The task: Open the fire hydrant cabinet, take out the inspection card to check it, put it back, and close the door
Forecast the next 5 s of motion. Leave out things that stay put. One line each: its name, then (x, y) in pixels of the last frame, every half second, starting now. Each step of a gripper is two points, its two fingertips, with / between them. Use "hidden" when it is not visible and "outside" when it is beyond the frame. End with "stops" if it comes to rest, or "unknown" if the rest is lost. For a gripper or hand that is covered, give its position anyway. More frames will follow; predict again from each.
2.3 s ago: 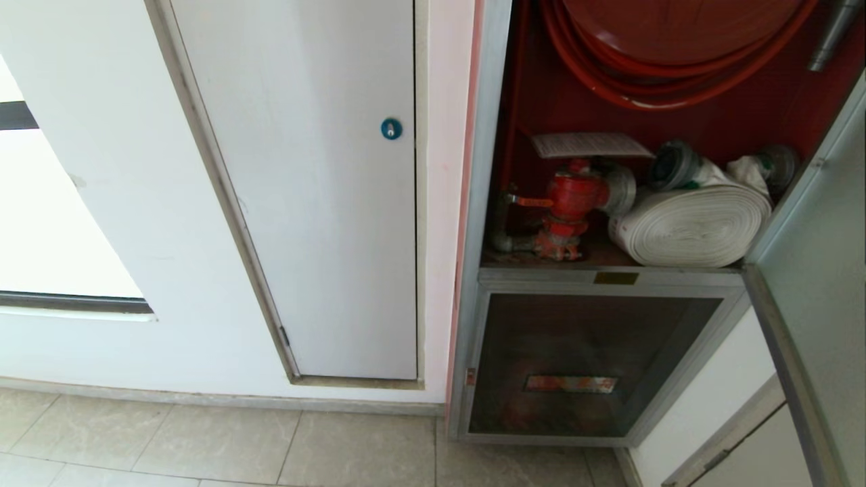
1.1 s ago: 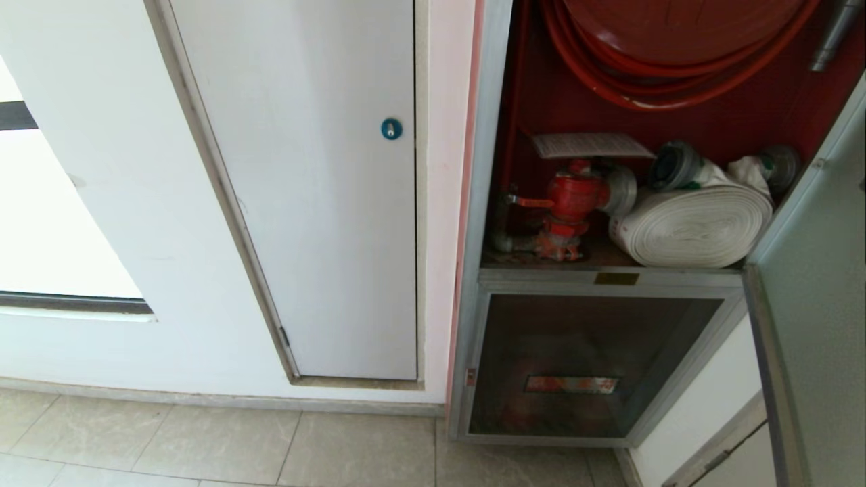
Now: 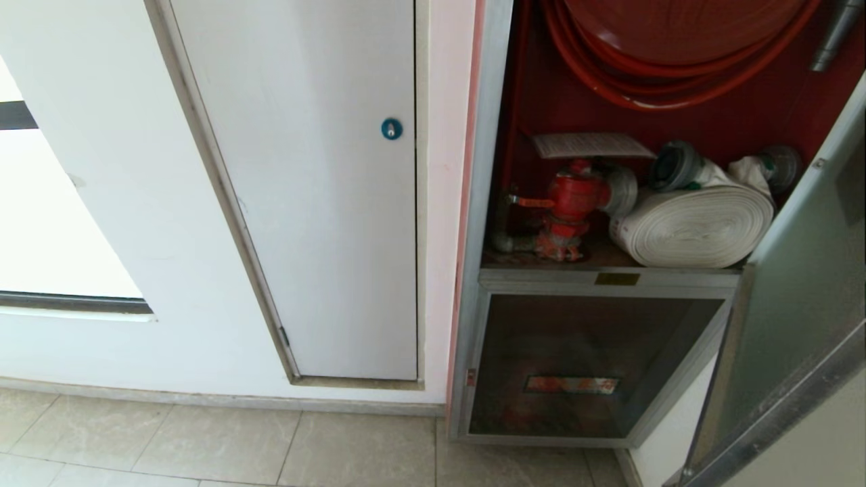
frosted glass cabinet door with sticker: (796, 298) (765, 264) (747, 170) (710, 151) (692, 144) (683, 140) (677, 137) (672, 135) stops
black robot gripper: outside outside (759, 179)/(760, 173) (708, 161)/(709, 155) (673, 152)/(675, 147) (651, 145)/(652, 140) (637, 142)/(639, 137) (627, 141)/(628, 135) (630, 140)/(631, 135) (658, 138)/(660, 133) (750, 131)/(751, 125)

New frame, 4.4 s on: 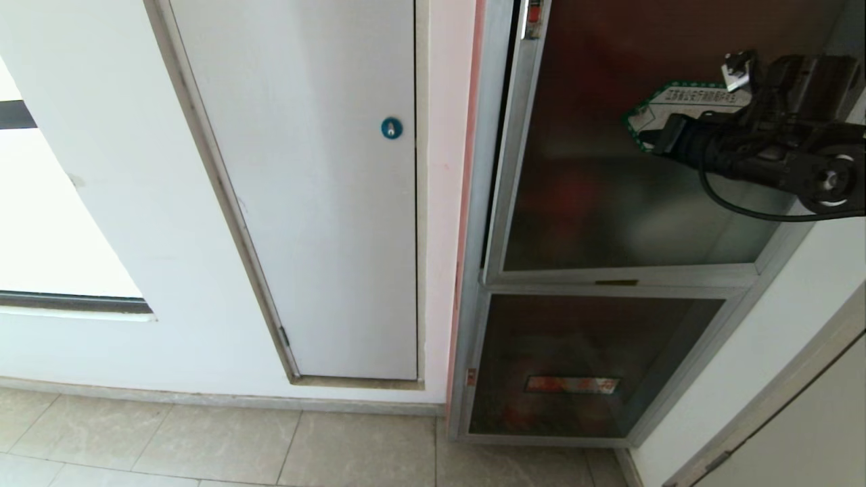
frosted glass cabinet door with sticker: (670, 134) (670, 134) (670, 134) (670, 134) (670, 134) (670, 134) (670, 134) (670, 134) (670, 135) (680, 147) (693, 166)
black robot gripper: (640, 139)/(641, 134) (731, 132)/(733, 127) outside outside outside outside outside outside outside outside outside

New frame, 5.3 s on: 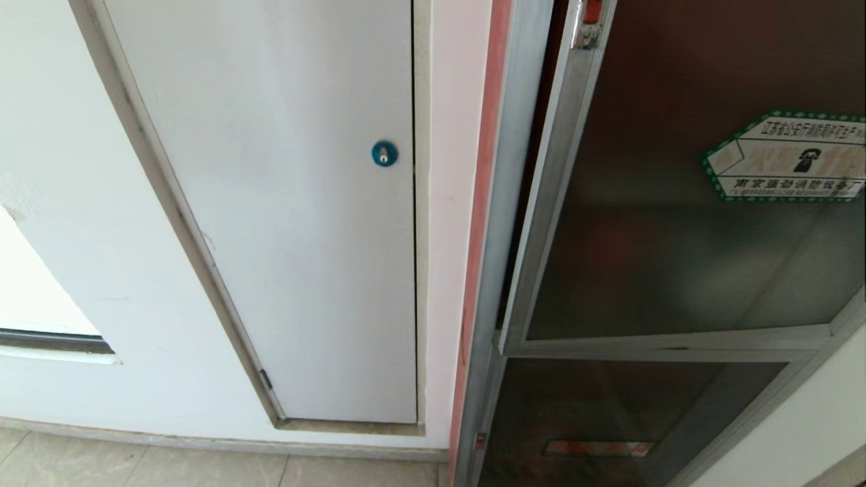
black robot gripper: outside outside outside outside outside outside (634, 113)/(634, 107) (585, 93)/(585, 88) (571, 90)/(571, 84) (557, 86)/(557, 80) (552, 84)/(552, 79)

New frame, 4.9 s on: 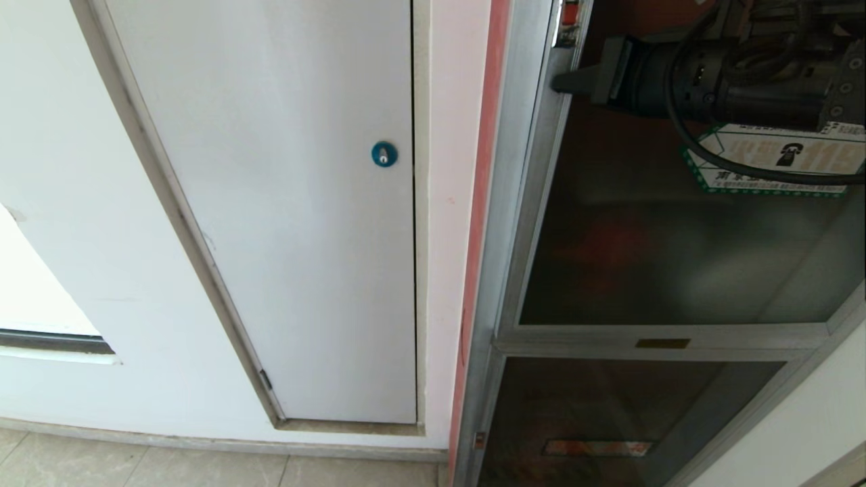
black robot gripper: (552, 85)/(552, 80) (551, 81)/(551, 76) (558, 80)/(558, 74) (572, 69)/(572, 64) outside outside outside (576, 0)/(576, 0) (572, 0)/(572, 0) (566, 1)/(566, 0) (562, 5)/(562, 3)

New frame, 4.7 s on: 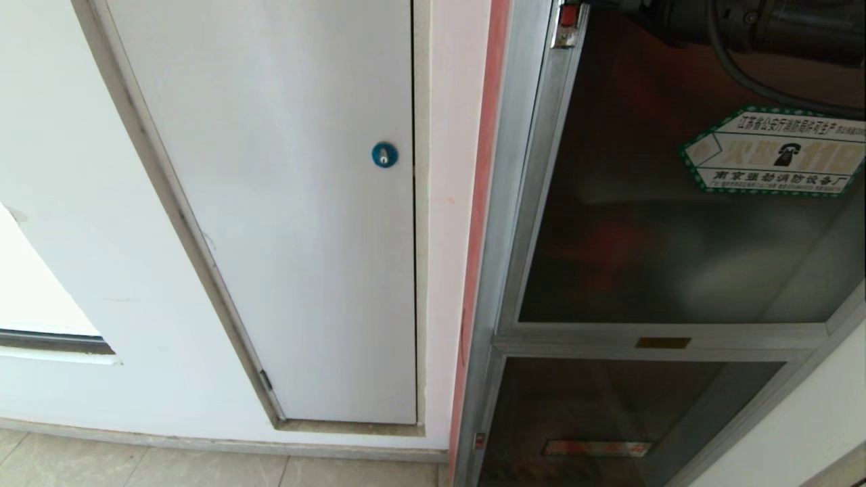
black robot gripper: (563, 1)/(563, 0) (560, 9)/(560, 6) (558, 16)/(558, 12) (557, 21)/(557, 16) (556, 33)/(556, 28) outside outside outside outside outside outside

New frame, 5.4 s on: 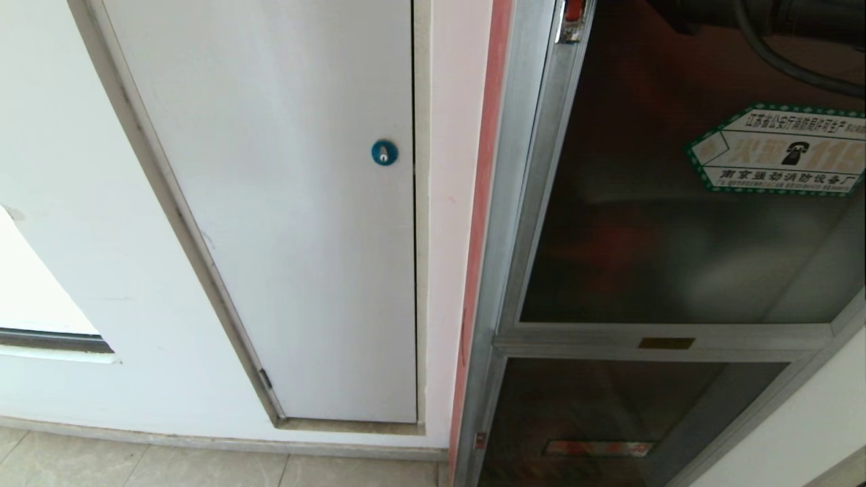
black robot gripper: outside outside (567, 0)/(567, 0) (564, 0)/(564, 0) (562, 0)/(562, 0) (561, 1)/(561, 0) (557, 18)/(557, 14) (559, 27)/(559, 21) (564, 23)/(564, 18) outside outside

